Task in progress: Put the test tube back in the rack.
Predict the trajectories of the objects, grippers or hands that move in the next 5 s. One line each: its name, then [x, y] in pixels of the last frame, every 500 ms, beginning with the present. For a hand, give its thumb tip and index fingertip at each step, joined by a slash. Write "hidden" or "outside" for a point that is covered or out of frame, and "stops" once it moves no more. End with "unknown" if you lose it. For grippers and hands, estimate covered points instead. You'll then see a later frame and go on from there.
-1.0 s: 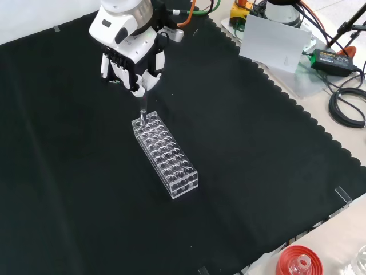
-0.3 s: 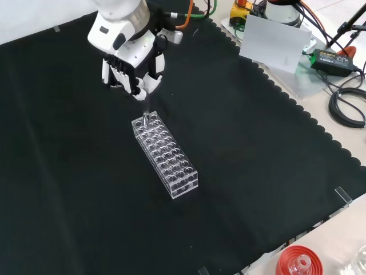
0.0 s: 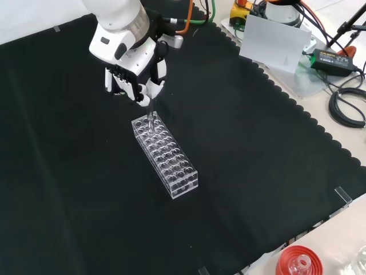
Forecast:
clear glass test tube: [150, 113] [153, 119] [155, 122] [154, 123] [153, 123] [151, 125] [150, 129] [149, 132] [150, 132] [152, 134] [150, 136]
white five-fingered robot hand: [151, 96]/[146, 103] [154, 101]/[149, 109] [156, 105]/[151, 113] [154, 107]/[150, 114] [153, 108]/[148, 116] [151, 110]/[146, 118] [150, 113]/[145, 120] [149, 116]/[144, 124] [150, 117]/[145, 124] [152, 119]/[148, 126] [150, 121]/[146, 129]

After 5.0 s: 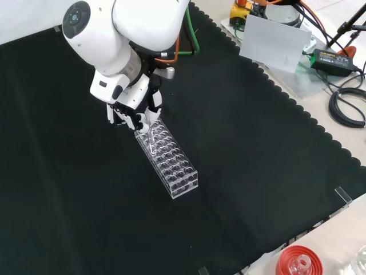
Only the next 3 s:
clear glass test tube: [150, 136] [152, 137] [153, 142] [155, 144] stops
white five-fingered robot hand: [150, 121]/[146, 129] [152, 123]/[148, 132] [154, 128]/[150, 137] [157, 131]/[153, 140] [158, 132]/[149, 144] [164, 133]/[137, 157] [162, 128]/[134, 153]

